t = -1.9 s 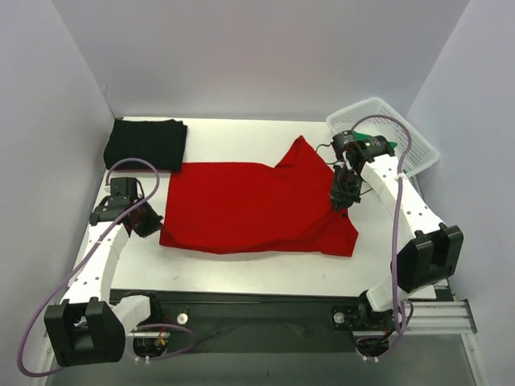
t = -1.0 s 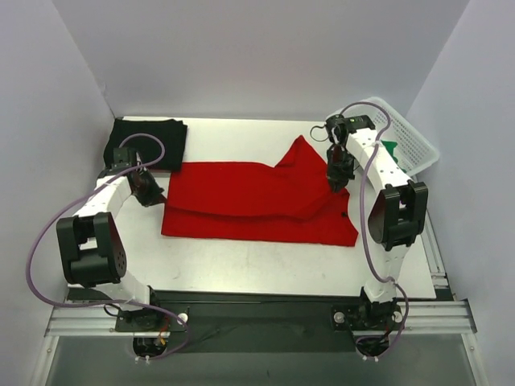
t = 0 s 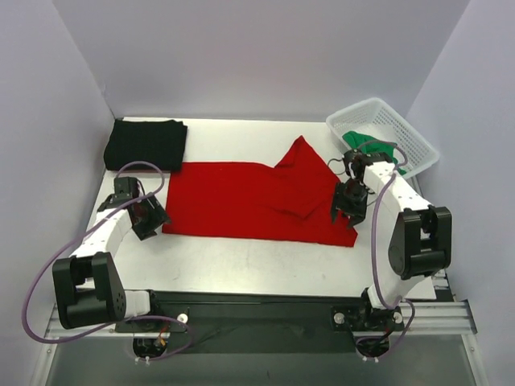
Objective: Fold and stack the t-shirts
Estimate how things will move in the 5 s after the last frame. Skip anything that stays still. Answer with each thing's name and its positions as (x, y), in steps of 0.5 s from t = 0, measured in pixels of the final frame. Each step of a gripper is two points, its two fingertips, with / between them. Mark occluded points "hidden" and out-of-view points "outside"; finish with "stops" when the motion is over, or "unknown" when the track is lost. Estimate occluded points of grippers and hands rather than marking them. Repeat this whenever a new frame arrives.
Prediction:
red t-shirt: (260, 199) (260, 199) (260, 199) (260, 199) (261, 206) (261, 209) (261, 209) (260, 209) (258, 211) (256, 212) (253, 216)
robot's left gripper: (156, 232)/(170, 222) (162, 241)/(171, 233) (166, 234)/(170, 231) (168, 231)/(168, 231) (164, 236)/(164, 236) (155, 250)/(166, 238) (176, 228)/(189, 219) (201, 228)/(214, 222) (197, 238)/(210, 233) (193, 243)/(206, 237) (190, 247)/(204, 241)
robot's right gripper: (334, 222)/(347, 226) (343, 236)/(353, 240) (346, 239)/(355, 243) (348, 245)/(351, 246) (354, 249)/(357, 250) (348, 243)/(366, 249) (315, 227)/(328, 230) (305, 225)/(316, 227) (295, 211)/(305, 213) (283, 200)/(293, 203) (281, 187)/(290, 192)

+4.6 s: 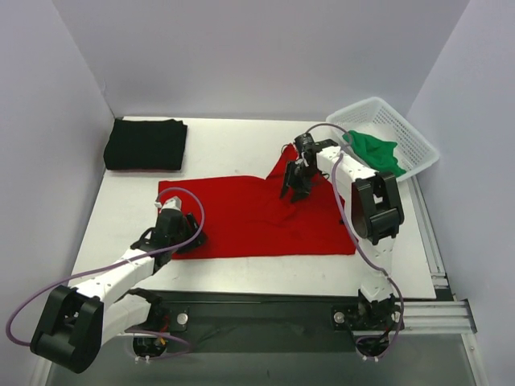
red t-shirt: (256, 212) (252, 217) (252, 217) (252, 217) (252, 217) (252, 217) (253, 220) (260, 234) (264, 243) stops
robot's left gripper: (193, 243)/(206, 237) (189, 248)/(203, 243) (188, 244)/(202, 238) (186, 247)/(200, 241) (185, 250)/(199, 244) (187, 240)/(202, 233) (187, 244)/(201, 237) (188, 252)/(201, 243) (187, 259)/(200, 250) (188, 240)/(201, 231) (181, 238)/(195, 228)
robot's right gripper: (281, 198)/(291, 201) (284, 186)/(294, 191) (277, 211)/(288, 215) (269, 211)/(280, 214) (260, 203)/(271, 206) (298, 200)/(311, 206) (303, 223)/(315, 230) (311, 246)/(323, 253) (320, 248)/(333, 255) (310, 183)/(323, 188) (303, 183)/(315, 188)

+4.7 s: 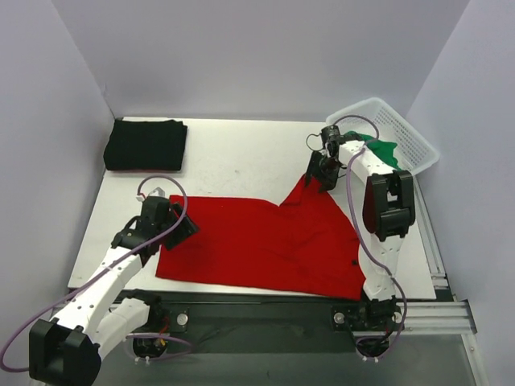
red t-shirt: (264, 243) (264, 243) (264, 243) (264, 244) (264, 244) (264, 244) (264, 244) (264, 241) (265, 236) (265, 224) (265, 221)
robot's left gripper: (184, 237)/(198, 228) (180, 239)/(194, 230) (175, 242)/(190, 232) (158, 209)/(170, 203) (162, 198)/(170, 195) (165, 196)/(172, 193) (168, 196)/(176, 194) (173, 194)/(173, 194) (177, 190)/(177, 190) (180, 166)/(180, 166) (176, 181)/(176, 181)
robot's right gripper: (307, 186)/(319, 191) (299, 178)/(311, 182) (299, 180)/(302, 181) (301, 188)/(303, 189) (299, 190)/(301, 191) (298, 192)/(300, 192) (298, 192)/(300, 193) (298, 192)/(300, 193) (305, 180)/(307, 181) (317, 151)/(319, 152) (324, 184)/(326, 185)

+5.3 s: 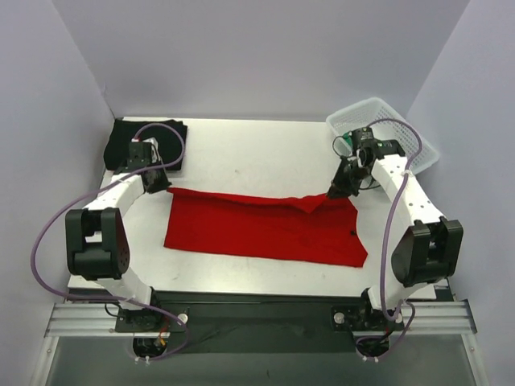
robot's left gripper: (168, 186)/(168, 186) (164, 200)/(164, 200) (156, 200)/(173, 194) (215, 204)/(231, 201) (199, 204)/(214, 199) (191, 210)/(204, 205) (189, 211)/(201, 204) (188, 210)/(204, 202) (184, 193)/(201, 186) (182, 207)/(199, 200) (181, 211)/(198, 204)
robot's right gripper: (327, 196)/(329, 197) (327, 221)/(329, 222) (315, 232)/(329, 237) (323, 226)/(335, 231) (336, 208)/(347, 212) (339, 203)/(346, 206) (347, 207)/(349, 208) (344, 199)/(355, 204) (290, 230)/(300, 230) (288, 240)/(296, 240) (293, 237)/(301, 237)

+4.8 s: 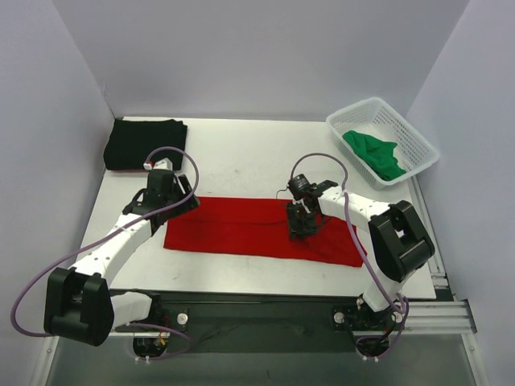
robot's left gripper: (181, 208)/(198, 201) (181, 213)/(198, 206) (180, 214)/(197, 208) (180, 216)/(198, 210) (180, 217)/(197, 210) (188, 212)/(205, 206) (192, 206)/(208, 200) (191, 205)/(207, 198) (190, 204)/(205, 196) (187, 205)/(201, 196) (182, 212)/(197, 201)
robot's right gripper: (291, 238)/(300, 238) (295, 235)/(301, 235) (295, 238)/(297, 237) (288, 239)/(290, 239) (279, 240)/(288, 241) (299, 216)/(313, 220) (340, 213)/(349, 216) (342, 209)/(351, 213) (342, 206)/(345, 207) stops

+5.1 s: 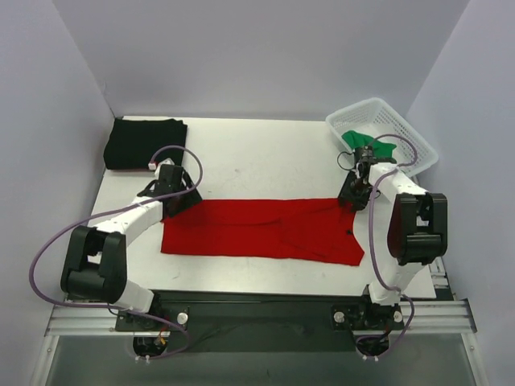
red t-shirt: (262, 229) (262, 229) (259, 222) (256, 214) (256, 211) (257, 210) (256, 212) (254, 215) (267, 216) (272, 216) (272, 216)
robot's left gripper: (182, 209)/(199, 200) (204, 209)/(222, 203) (203, 218)/(221, 213) (196, 231)/(215, 226) (192, 218)/(211, 213) (192, 223)/(211, 219) (199, 237)/(217, 232) (217, 249)/(233, 242) (246, 257)/(261, 251) (261, 254)/(275, 250) (230, 248)/(248, 247)
robot's right gripper: (341, 206)/(350, 210) (314, 214)/(325, 217) (305, 221)/(315, 224) (296, 195)/(306, 197) (297, 187)/(307, 188) (300, 208)/(309, 210) (302, 196)/(311, 199) (296, 178)/(305, 182) (291, 169)/(301, 173) (291, 163)/(302, 168) (291, 199)/(304, 202)

